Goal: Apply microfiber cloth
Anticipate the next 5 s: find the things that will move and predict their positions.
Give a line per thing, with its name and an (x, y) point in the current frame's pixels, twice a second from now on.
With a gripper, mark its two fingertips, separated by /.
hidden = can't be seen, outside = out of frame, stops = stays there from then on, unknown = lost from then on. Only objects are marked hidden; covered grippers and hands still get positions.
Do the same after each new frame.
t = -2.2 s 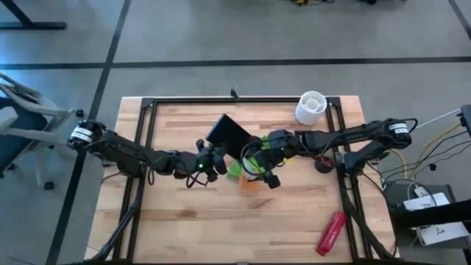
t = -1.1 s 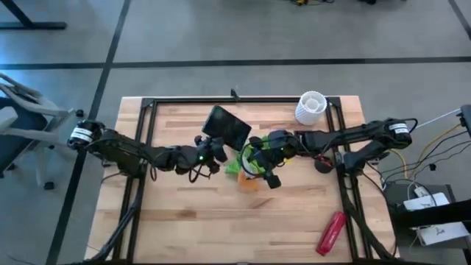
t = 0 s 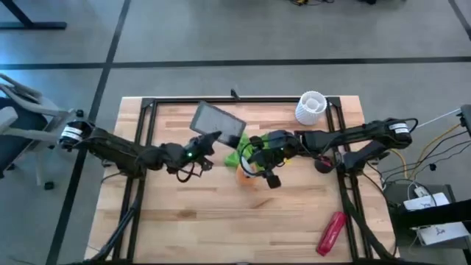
teal tablet: (218, 124) (222, 133) (227, 141) (229, 139) (228, 134) (224, 126) (217, 117) (213, 112) (212, 110) stops
orange spray bottle: (248, 173) (248, 174) (249, 174) (249, 174) (249, 174) (248, 173) (246, 170) (243, 165) stops
left gripper: (220, 131)/(222, 133) (222, 136)/(224, 136) (224, 140)/(226, 138) (226, 137)/(227, 134) (223, 132)/(224, 130) (218, 123)/(220, 123) (211, 116)/(213, 117) (207, 112)/(209, 113) (206, 110)/(209, 111) stops
right gripper: (245, 160)/(252, 176) (245, 160)/(252, 177) (246, 160)/(252, 177) (246, 160)/(252, 177) (246, 160)/(251, 177) (245, 159)/(249, 176) (244, 156)/(248, 174) (242, 154)/(245, 171) (240, 152)/(243, 169) stops

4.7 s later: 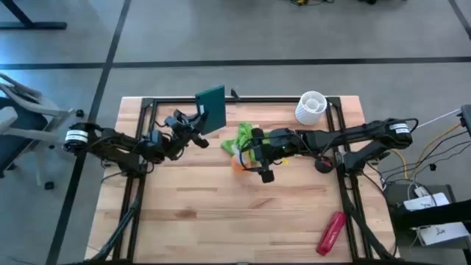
teal tablet: (211, 110) (207, 109) (206, 109) (206, 108) (206, 109) (207, 110) (205, 116) (204, 125) (205, 131) (205, 127) (206, 127)
left gripper: (205, 110)/(208, 112) (202, 109)/(205, 110) (201, 109)/(204, 110) (201, 109)/(204, 110) (202, 109)/(204, 111) (202, 110)/(205, 111) (200, 116)/(203, 117) (198, 126)/(201, 128) (199, 132)/(202, 133) stops
right gripper: (238, 151)/(244, 169) (237, 149)/(245, 169) (236, 149)/(246, 166) (234, 150)/(246, 166) (227, 152)/(242, 168) (224, 154)/(239, 171) (222, 156)/(236, 172) (217, 158)/(230, 174) (216, 158)/(227, 174) (216, 155)/(225, 172) (223, 151)/(224, 164)

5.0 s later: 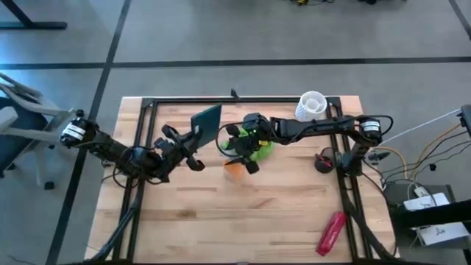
teal tablet: (206, 127) (205, 126) (205, 125) (208, 128) (209, 129) (206, 129) (201, 133) (198, 135) (203, 139) (216, 151) (230, 163)
green microfiber cloth: (252, 144) (258, 138) (258, 137) (258, 137) (258, 137) (257, 137) (257, 137) (249, 144) (239, 152) (235, 158) (230, 164)
orange spray bottle: (233, 164) (249, 151) (268, 145) (283, 144) (287, 144) (288, 144) stops
left gripper: (200, 130)/(203, 131) (199, 128)/(202, 130) (199, 128)/(202, 129) (202, 130)/(205, 131) (203, 130)/(206, 131) (200, 129)/(203, 131) (196, 132)/(198, 134) (192, 133)/(195, 135) (197, 137)/(199, 139) (212, 149)/(214, 151) (227, 160)/(228, 163)
right gripper: (223, 151)/(224, 164) (242, 140)/(244, 150) (266, 136)/(268, 144) (282, 133)/(284, 142) (285, 129)/(287, 141) (275, 128)/(279, 140) (254, 133)/(258, 141) (240, 142)/(244, 147) (233, 154)/(236, 157) (230, 166)/(233, 169) (227, 177)/(229, 181)

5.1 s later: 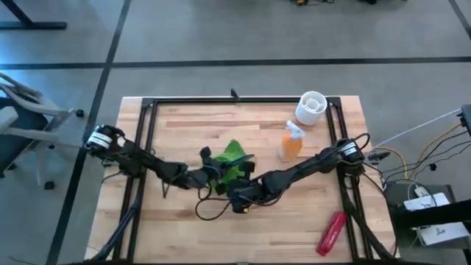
teal tablet: (233, 165) (213, 162) (206, 156) (208, 158) (209, 160) (209, 160) (207, 159) (205, 158) (204, 157) (201, 157) (200, 154)
green microfiber cloth: (229, 165) (205, 158) (205, 159) (205, 158) (204, 158) (203, 159) (202, 159) stops
left gripper: (230, 163)/(231, 166) (211, 160)/(213, 163) (205, 155)/(206, 158) (208, 156)/(210, 159) (206, 159)/(209, 162) (205, 158)/(206, 162) (203, 155)/(203, 160) (201, 152)/(200, 161) (200, 149)/(197, 163) (192, 150)/(193, 160) (188, 155)/(191, 161)
right gripper: (226, 180)/(228, 183) (230, 180)/(236, 185) (228, 177)/(235, 182) (225, 172)/(232, 177) (219, 167)/(224, 174) (216, 165)/(221, 171) (215, 163)/(219, 168) (215, 161)/(218, 165) (216, 158)/(218, 162) (213, 156)/(214, 160) (213, 153)/(215, 156)

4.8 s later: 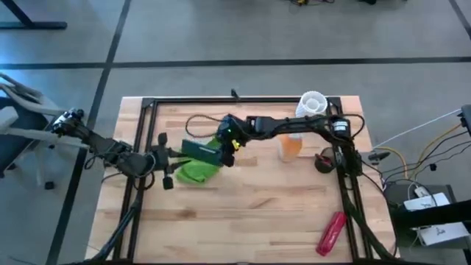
teal tablet: (202, 152) (197, 158) (200, 158) (202, 158) (202, 158) (202, 158) (202, 159) (203, 160) (204, 162) (206, 166) (212, 172)
green microfiber cloth: (200, 161) (200, 161) (201, 161) (202, 160) (203, 160) (203, 161) (203, 162) (202, 164) (201, 167) (202, 170) (206, 173)
left gripper: (188, 155)/(191, 160) (188, 156)/(190, 162) (191, 157)/(192, 166) (196, 160)/(196, 171) (199, 164)/(200, 174) (202, 166)/(202, 173) (202, 166)/(202, 173) (202, 167)/(202, 173) (199, 166)/(199, 172) (198, 165)/(198, 172) (204, 167)/(204, 174)
right gripper: (216, 153)/(218, 156) (210, 154)/(212, 157) (213, 151)/(217, 155) (217, 146)/(222, 151) (217, 144)/(223, 149) (214, 149)/(219, 155) (211, 154)/(216, 163) (210, 159)/(214, 168) (210, 163)/(214, 171) (210, 168)/(213, 174) (209, 172)/(211, 177)

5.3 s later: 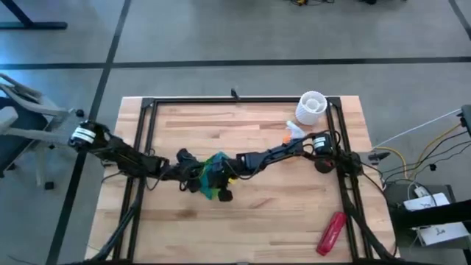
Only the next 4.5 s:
teal tablet: (216, 175) (213, 177) (210, 179) (208, 176) (210, 172) (210, 170) (211, 170) (209, 166) (207, 163) (212, 162)
green microfiber cloth: (209, 175) (207, 176) (205, 177) (204, 174) (204, 172) (204, 172) (204, 171) (203, 166) (203, 163) (206, 162)
left gripper: (208, 168)/(208, 174) (206, 168)/(206, 178) (204, 167)/(204, 182) (200, 175)/(204, 188) (201, 177)/(205, 187) (199, 174)/(203, 186) (194, 173)/(198, 184) (190, 174)/(193, 181) (192, 173)/(194, 178) (201, 167)/(202, 171)
right gripper: (208, 175)/(210, 180) (206, 175)/(208, 179) (204, 175)/(206, 179) (204, 173)/(207, 177) (207, 172)/(209, 177) (208, 170)/(210, 174) (207, 171)/(210, 175) (204, 167)/(206, 171) (204, 163)/(206, 168) (212, 165)/(215, 169)

